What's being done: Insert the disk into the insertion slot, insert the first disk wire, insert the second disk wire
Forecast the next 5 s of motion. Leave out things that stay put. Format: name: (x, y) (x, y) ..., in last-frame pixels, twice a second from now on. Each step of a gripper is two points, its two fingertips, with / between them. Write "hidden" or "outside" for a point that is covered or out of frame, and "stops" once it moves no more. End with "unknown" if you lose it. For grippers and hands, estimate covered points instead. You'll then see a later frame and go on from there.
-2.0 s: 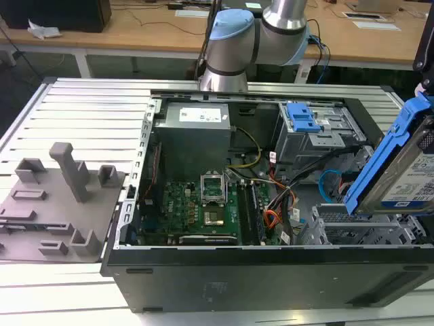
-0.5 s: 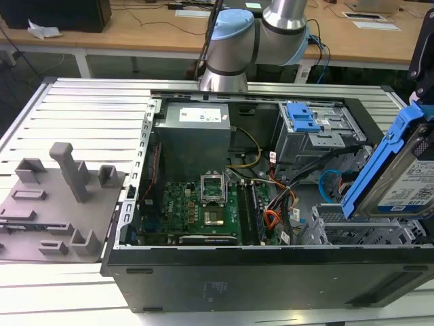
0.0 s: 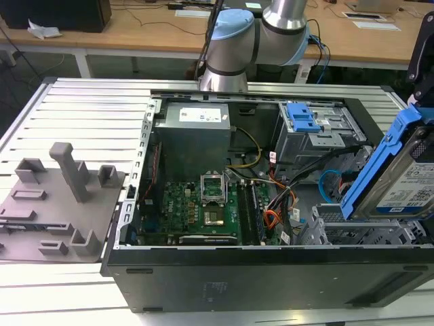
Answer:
hard drive in blue caddy: (416, 166) (415, 168) (414, 169) (413, 170) (411, 173) (410, 175) (409, 176) (407, 178) (406, 180) (402, 180) (397, 177)
gripper: (408, 132)/(424, 150) (406, 135)/(422, 153) (405, 136)/(420, 154) (404, 137)/(419, 156) (403, 139)/(417, 158) (401, 141)/(416, 159) (400, 143)/(414, 161) (398, 145)/(412, 163) (396, 147)/(410, 166) (394, 148)/(408, 166) (388, 145)/(401, 162)

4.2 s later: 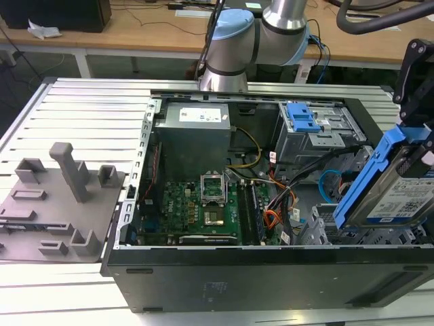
hard drive in blue caddy: (405, 181) (400, 179) (395, 176) (390, 173) (386, 173) (382, 175) (379, 180) (377, 184) (374, 186) (369, 194) (359, 210)
gripper: (396, 148)/(409, 167) (392, 146)/(405, 164) (385, 144)/(398, 162) (379, 143)/(391, 160) (375, 142)/(386, 159) (371, 145)/(382, 161) (367, 152)/(377, 168) (363, 158)/(373, 174) stops

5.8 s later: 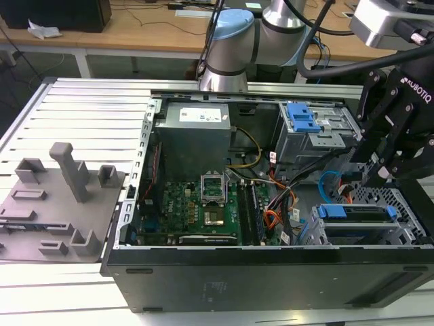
gripper: (360, 157)/(373, 178) (364, 164)/(368, 172) (366, 168)/(366, 168) (366, 168)/(366, 168) (367, 168)/(367, 168) (367, 170)/(367, 171) (364, 174)/(364, 175) (361, 178)/(362, 178) (359, 182)/(359, 182) (355, 187)/(355, 187) (356, 190)/(356, 190)

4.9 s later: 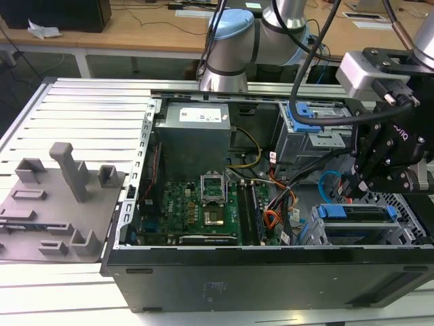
gripper: (355, 189)/(355, 189) (356, 193)/(356, 194) (356, 196)/(356, 196) (356, 196)/(356, 196) (356, 196)/(356, 197) (367, 196)/(367, 196) (380, 195)/(380, 195) (381, 195)/(381, 195) (377, 189)/(385, 201) (375, 184)/(384, 199) (369, 174)/(377, 187)

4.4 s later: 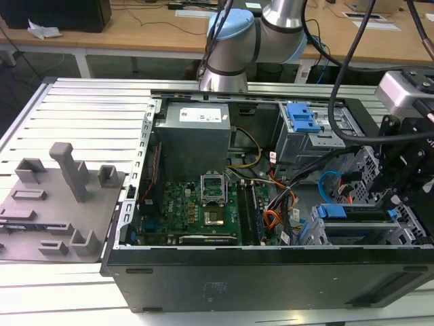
gripper: (376, 186)/(385, 201) (370, 176)/(378, 190) (365, 168)/(373, 181) (360, 161)/(368, 173) (354, 161)/(361, 173) (350, 164)/(357, 176) (352, 169)/(354, 172) (356, 169)/(358, 172) (358, 171)/(360, 174) (361, 175)/(363, 178) (362, 178)/(364, 181)

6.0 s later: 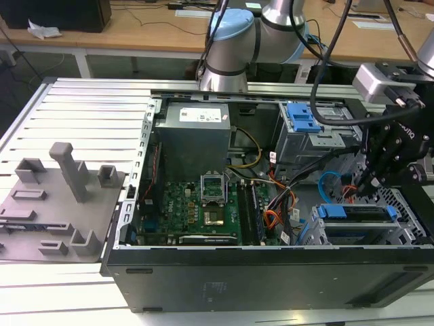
red and orange disk power cable: (351, 192) (354, 194) (356, 196) stops
gripper: (365, 183)/(367, 186) (368, 187)/(370, 191) (370, 191)/(372, 194) (372, 194)/(374, 198) stops

